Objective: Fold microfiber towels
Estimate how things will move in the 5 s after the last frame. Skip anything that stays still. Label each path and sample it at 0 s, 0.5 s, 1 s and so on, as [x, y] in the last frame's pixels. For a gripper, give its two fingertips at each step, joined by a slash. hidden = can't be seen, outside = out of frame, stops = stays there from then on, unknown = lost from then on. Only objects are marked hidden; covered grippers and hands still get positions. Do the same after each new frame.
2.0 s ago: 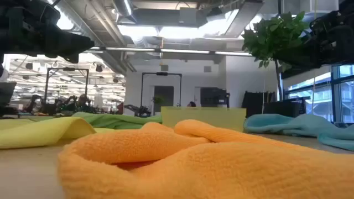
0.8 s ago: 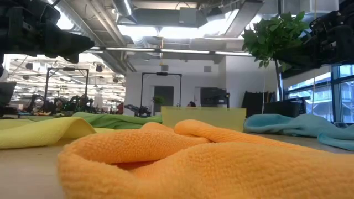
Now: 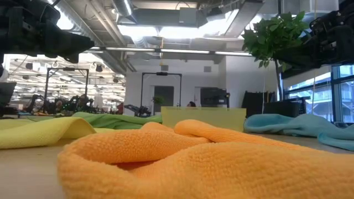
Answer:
robot's right gripper: [276, 52]/[274, 54] [276, 52]/[274, 54] [276, 52]/[274, 54] [276, 52]/[274, 54] [276, 52]/[274, 54] [276, 52]/[274, 54] [276, 52]/[274, 54] [276, 52]/[274, 54] [276, 52]/[274, 53] [278, 41]/[276, 41] outside

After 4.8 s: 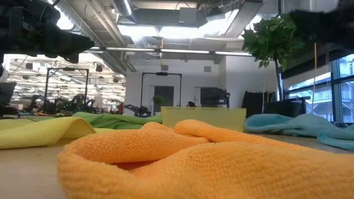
orange microfiber towel: [204, 165] [204, 165] [204, 165] [204, 165] [204, 165] [205, 164] [206, 163] [217, 158] [235, 154] [235, 149] [235, 149]
robot's left gripper: [93, 45]/[89, 42] [93, 45]/[89, 42] [93, 45]/[89, 42] [93, 45]/[89, 42] [93, 39]/[90, 36] [93, 39]/[90, 36] [93, 36]/[90, 33] [94, 31]/[91, 27] [99, 41]/[95, 37] [126, 46]/[123, 43] [192, 48]/[191, 44]
robot's right gripper: [297, 6]/[293, 8] outside [271, 14]/[266, 18] [247, 72]/[244, 75] [223, 103]/[218, 112] [214, 127]/[210, 134] [211, 128]/[211, 129] [212, 90]/[212, 90] [231, 79]/[231, 79] stops

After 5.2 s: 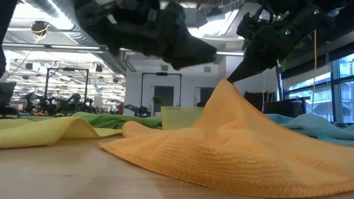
orange microfiber towel: [235, 149] [236, 143] [236, 144] [233, 145] [233, 145] [232, 144] [223, 136] [210, 119] [206, 112] [207, 104] [203, 92]
robot's left gripper: [215, 62]/[216, 55] [219, 67]/[219, 55] [221, 76]/[223, 67] [226, 74]/[227, 62] [222, 79]/[224, 70] [222, 73]/[222, 72] [205, 61]/[205, 61] [202, 40]/[202, 40] [202, 38]/[202, 38] [202, 26]/[202, 26] [199, 17]/[199, 17]
robot's right gripper: [229, 79]/[229, 79] [222, 61]/[222, 62] [220, 58]/[220, 58] [223, 63]/[223, 63] [223, 63]/[223, 63] [223, 63]/[223, 63] [241, 80]/[239, 84] [271, 107]/[266, 112] [275, 125]/[271, 131] [281, 121]/[275, 130] [275, 121]/[272, 124]

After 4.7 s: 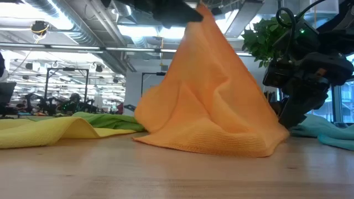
orange microfiber towel: [207, 99] [202, 88] [197, 77] [193, 68] [189, 62] [180, 67] [197, 96] [207, 105] [206, 108] [205, 105] [202, 106]
robot's left gripper: [201, 20]/[201, 20] [199, 17]/[199, 17] outside outside outside outside outside [150, 53]/[150, 53] [158, 55]/[158, 55] [144, 50]/[144, 50] [129, 88]/[129, 88]
robot's right gripper: [282, 122]/[275, 130] [273, 121]/[272, 121] [252, 64]/[252, 64] [254, 14]/[254, 14] outside outside [293, 9]/[293, 9] [265, 55]/[265, 55] [258, 62]/[258, 62] [279, 68]/[279, 69] [290, 87]/[289, 88]

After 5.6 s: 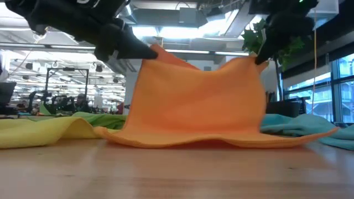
orange microfiber towel: [199, 107] [204, 109] [212, 115] [211, 123] [202, 130] [206, 135] [216, 140] [216, 140] [216, 141] [214, 141] [212, 140]
robot's left gripper: [156, 57]/[156, 57] [145, 68]/[145, 68] [129, 102]/[129, 102] [125, 100]/[124, 100] [131, 97]/[122, 98] [139, 57]/[132, 53] [150, 93]/[148, 92] [149, 121]/[148, 122] [151, 115]/[151, 117] [141, 126]/[142, 129] [153, 116]/[154, 118]
robot's right gripper: [258, 63]/[258, 63] [279, 87]/[279, 87] [301, 100]/[300, 100] [329, 90]/[328, 90] [341, 77]/[314, 88] [312, 91]/[295, 96] [278, 113]/[269, 115] [262, 123]/[259, 124] [267, 123]/[262, 125] [263, 129]/[262, 129] [256, 123]/[256, 123]

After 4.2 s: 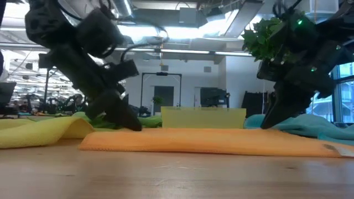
orange microfiber towel: [216, 142] [213, 140] [211, 139] [211, 138] [212, 137] [213, 137] [212, 137] [211, 137] [210, 137] [209, 138] [208, 140]
robot's left gripper: [139, 128]/[139, 131] [141, 125]/[142, 128] [161, 108]/[162, 110] [151, 115]/[153, 118] [147, 122]/[148, 125] [142, 125]/[142, 129] [135, 130]/[133, 133] [136, 120]/[130, 122] [138, 120]/[138, 124] [134, 133]/[132, 136] [131, 127]/[125, 129]
robot's right gripper: [265, 127]/[263, 128] [263, 129]/[262, 129] [256, 119]/[255, 120] [291, 121]/[283, 127] [299, 145]/[291, 148] [293, 144]/[289, 146] [291, 140]/[287, 141] [270, 133]/[268, 132] [269, 132]/[267, 131] [267, 131]/[265, 129] [249, 118]/[247, 116]

